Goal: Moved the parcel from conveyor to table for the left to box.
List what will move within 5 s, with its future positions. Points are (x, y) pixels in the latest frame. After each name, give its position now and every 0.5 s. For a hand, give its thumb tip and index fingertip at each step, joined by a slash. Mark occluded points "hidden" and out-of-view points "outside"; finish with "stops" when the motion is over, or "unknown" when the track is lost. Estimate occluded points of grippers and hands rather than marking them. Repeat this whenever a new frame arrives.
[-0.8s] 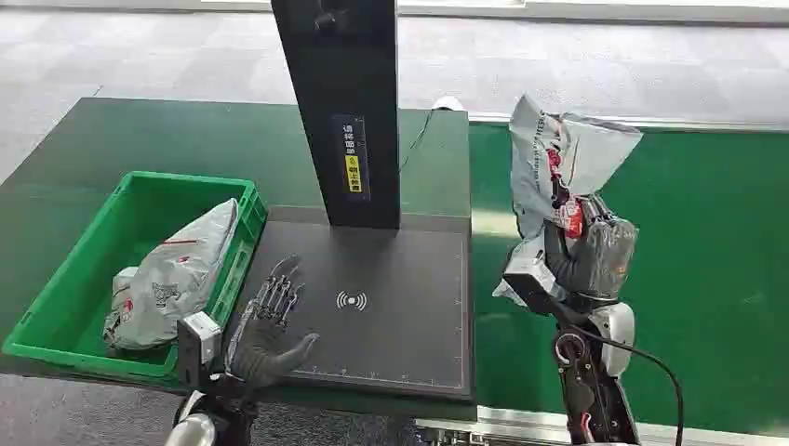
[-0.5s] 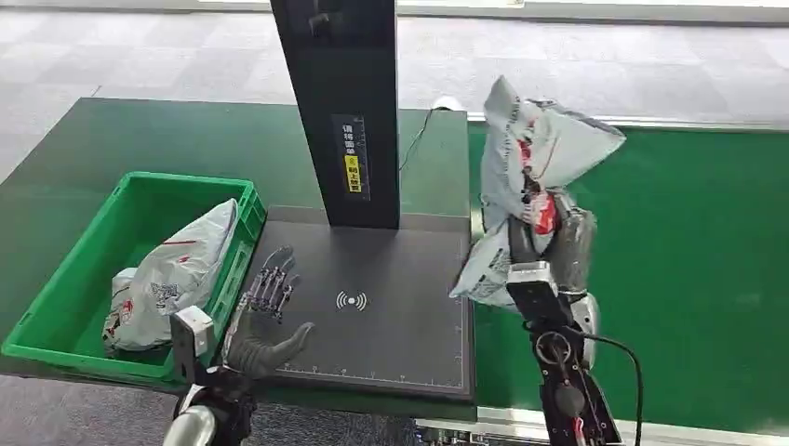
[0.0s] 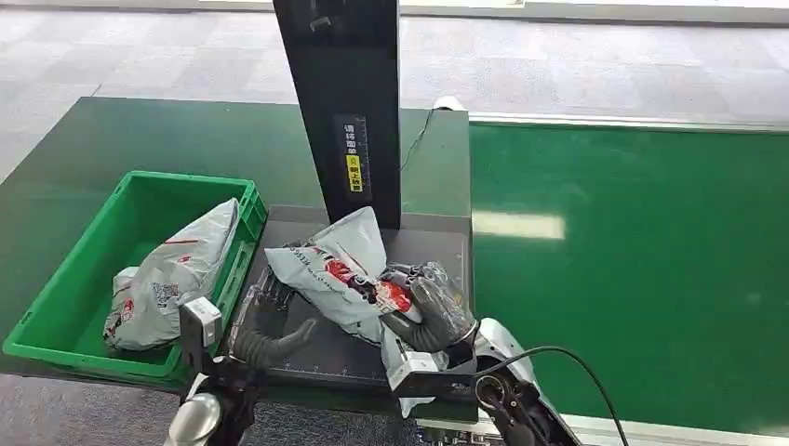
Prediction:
grey parcel with red logo and stripe: (355, 292) (349, 315) (354, 317) (359, 316) (368, 313) (384, 338) (387, 356) (390, 360) (356, 333) (322, 306) (269, 287)
white SF parcel: hidden hidden hidden hidden hidden hidden hidden (787, 264) (786, 275) (785, 286) (783, 297)
left robot hand: (313, 322)/(293, 244) (314, 314)/(290, 240) (307, 303)/(266, 231) (298, 292)/(242, 222) (297, 291)/(230, 224) (343, 336)/(288, 284) (372, 367)/(366, 302) (377, 367)/(383, 309) (320, 340)/(326, 278) (262, 314)/(269, 247) (196, 309)/(191, 229)
right robot hand: (383, 317)/(383, 274) (374, 338)/(367, 301) (378, 341)/(368, 275) (381, 337)/(377, 247) (388, 304)/(417, 214) (413, 276)/(464, 188) (422, 269)/(476, 180) (425, 272)/(483, 184) (435, 282)/(496, 193) (445, 291)/(508, 203) (451, 294)/(516, 207)

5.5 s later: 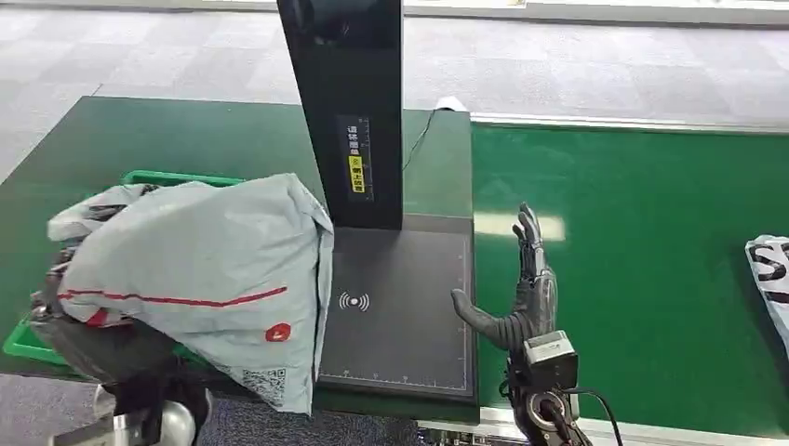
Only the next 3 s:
grey parcel with red logo and stripe: (203, 274) (174, 237) (157, 207) (185, 210) (186, 212) (181, 217) (179, 221)
crumpled grey parcel with QR codes: hidden hidden (175, 278) (187, 278) stops
white SF parcel: (782, 308) (779, 314) (775, 320) (770, 322) (764, 323) (758, 324) (752, 325)
left robot hand: (123, 318)/(99, 222) (110, 265)/(69, 231) (107, 222)/(59, 236) (144, 219)/(117, 222) (149, 217)/(102, 209) (128, 217)/(27, 219) (141, 221)/(28, 214)

